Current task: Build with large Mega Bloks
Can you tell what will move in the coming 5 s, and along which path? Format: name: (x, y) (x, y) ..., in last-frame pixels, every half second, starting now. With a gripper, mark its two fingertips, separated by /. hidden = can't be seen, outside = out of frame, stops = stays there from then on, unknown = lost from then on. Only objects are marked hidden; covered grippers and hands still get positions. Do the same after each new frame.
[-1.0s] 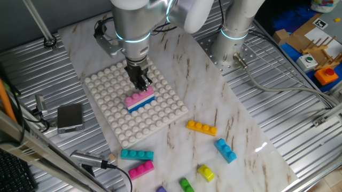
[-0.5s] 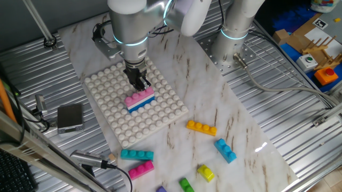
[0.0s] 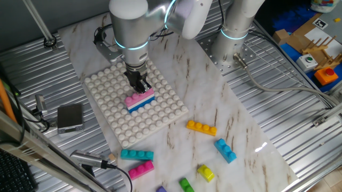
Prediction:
gripper: (139, 93)/(139, 93) (138, 94)/(138, 94) (139, 93)/(139, 93) (137, 91)/(137, 91) (136, 91)/(136, 91) (135, 92)/(135, 92) (124, 85)/(124, 85) (105, 76)/(105, 76) (105, 76)/(105, 76) (98, 71)/(98, 71) (83, 68)/(83, 68)

